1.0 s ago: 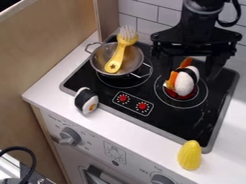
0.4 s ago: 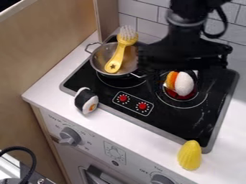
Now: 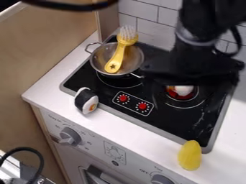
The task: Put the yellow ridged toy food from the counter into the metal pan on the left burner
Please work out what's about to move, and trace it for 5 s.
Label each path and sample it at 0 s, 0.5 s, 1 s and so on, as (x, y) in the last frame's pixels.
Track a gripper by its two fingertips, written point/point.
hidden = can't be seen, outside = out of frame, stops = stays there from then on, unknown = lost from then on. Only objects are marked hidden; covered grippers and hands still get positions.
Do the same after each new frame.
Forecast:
yellow ridged toy corn: (189, 155) (189, 155) (189, 155) (189, 155) (189, 155) (190, 155) (190, 154) (185, 123) (152, 53) (120, 31) (121, 41)
black robot gripper: (160, 111)/(209, 111) (171, 127)/(219, 127) (175, 138)/(221, 138) (170, 148)/(214, 149) (167, 153)/(211, 153) (167, 156)/(207, 156) (174, 159)/(206, 159) (170, 128)/(198, 132) (137, 58)/(166, 64) (108, 38)/(132, 41) (110, 46)/(132, 50)

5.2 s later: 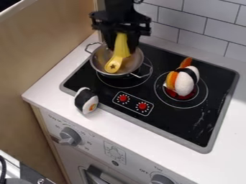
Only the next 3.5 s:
yellow ridged toy corn: (122, 45) (123, 56) (122, 64) (123, 67) stops
black robot gripper: (111, 50)/(132, 53) (112, 58)/(134, 61) (109, 62)/(136, 66) (111, 62)/(143, 67) (115, 61)/(150, 66) (117, 60)/(155, 65) (125, 57)/(167, 64) (142, 57)/(185, 65)

